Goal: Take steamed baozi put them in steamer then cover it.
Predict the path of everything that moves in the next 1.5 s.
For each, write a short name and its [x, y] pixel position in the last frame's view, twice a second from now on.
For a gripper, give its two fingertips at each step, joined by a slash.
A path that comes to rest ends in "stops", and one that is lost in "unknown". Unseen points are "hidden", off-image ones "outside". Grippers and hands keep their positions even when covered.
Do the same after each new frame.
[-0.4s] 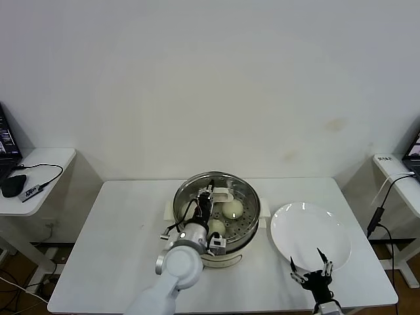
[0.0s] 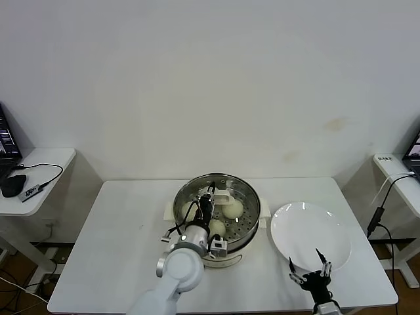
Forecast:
robot's left gripper: [215, 182]/[215, 184] [214, 179]/[215, 186] [207, 182]/[213, 201] [159, 208]/[183, 225]

